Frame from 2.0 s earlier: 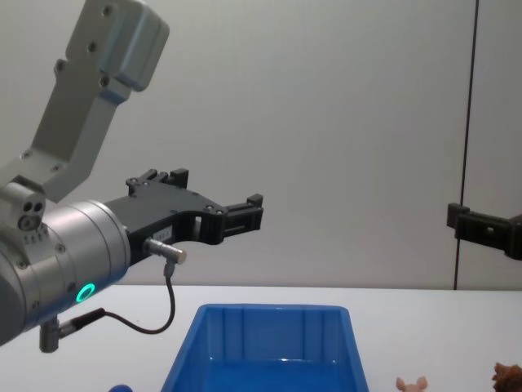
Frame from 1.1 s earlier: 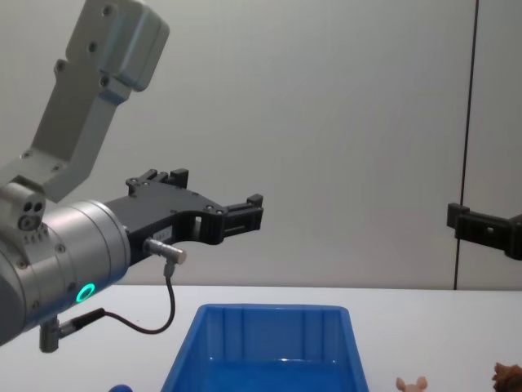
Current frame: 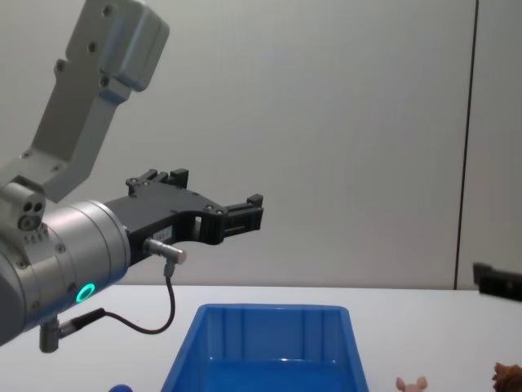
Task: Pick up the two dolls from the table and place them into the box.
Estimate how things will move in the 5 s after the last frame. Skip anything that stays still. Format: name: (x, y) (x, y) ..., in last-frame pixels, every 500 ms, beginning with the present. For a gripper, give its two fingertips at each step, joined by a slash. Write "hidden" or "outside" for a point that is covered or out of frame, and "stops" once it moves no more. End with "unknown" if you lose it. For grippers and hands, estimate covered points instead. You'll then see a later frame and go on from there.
brown toy lion: (509, 381) (509, 381) (509, 381) (509, 381) (499, 381) (497, 345) (437, 297) (350, 287) (312, 321) (274, 355) (236, 390)
robot's right gripper: (476, 278)/outside (483, 349)/outside outside outside outside (486, 376)/(509, 370) (427, 329)/(449, 322) (342, 321)/(361, 311) (261, 339)/(299, 317) (266, 347)/(326, 314) (329, 335)/(397, 306)

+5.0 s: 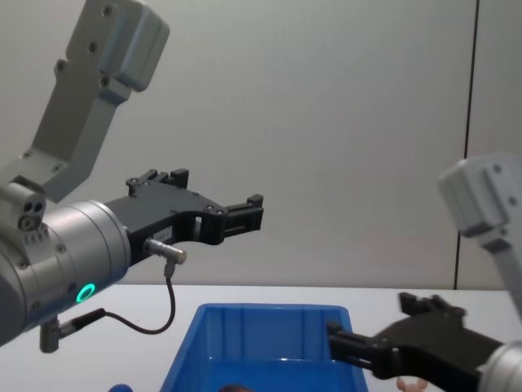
pink toy pig: (412, 388) (412, 388) (412, 388) (412, 387) (411, 385) (418, 357) (369, 291) (279, 375) stops
robot's right gripper: (329, 335)/(397, 306) (389, 358)/(464, 333) outside/(477, 377) outside outside (404, 380)/(431, 372) (350, 307)/(376, 298) (280, 295)/(319, 280) (276, 303)/(341, 282) (346, 309)/(415, 293) (381, 315)/(453, 301)

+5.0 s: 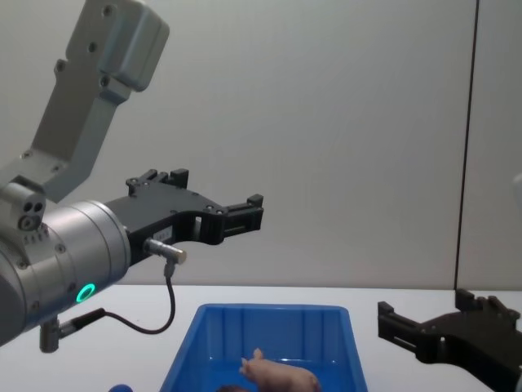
robot's left gripper: (182, 176)/(251, 200) (167, 178)/(237, 201) (122, 203)/(192, 221) (87, 254)/(156, 269) (68, 304)/(134, 319) (60, 338)/(124, 357) (63, 357)/(125, 375) (73, 364)/(133, 383) (83, 366)/(142, 384) (89, 354)/(148, 371) (93, 344)/(151, 362)
robot's right gripper: (381, 315)/(453, 301) (392, 317)/(465, 304) (395, 318)/(469, 305) stops

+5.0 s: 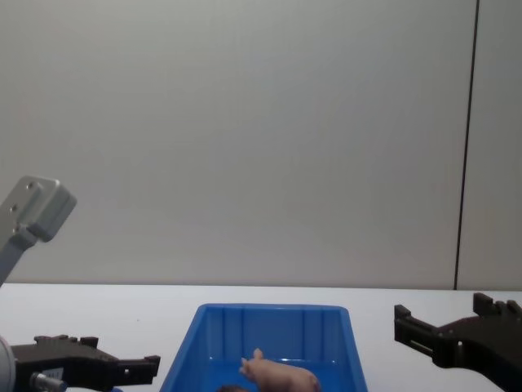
round blue toy: (115, 390) hidden hidden (114, 390) (113, 390) (111, 390) (117, 370) (130, 307) (182, 261) (216, 238) hidden
robot's left gripper: (93, 344)/(151, 362) (89, 355)/(147, 375) (86, 362)/(144, 383) (93, 376)/outside (102, 384)/outside (106, 390)/outside (113, 352)/(122, 355) (130, 273)/(135, 275) (179, 221)/(184, 223) (234, 197)/(251, 205) (259, 182)/(298, 200)

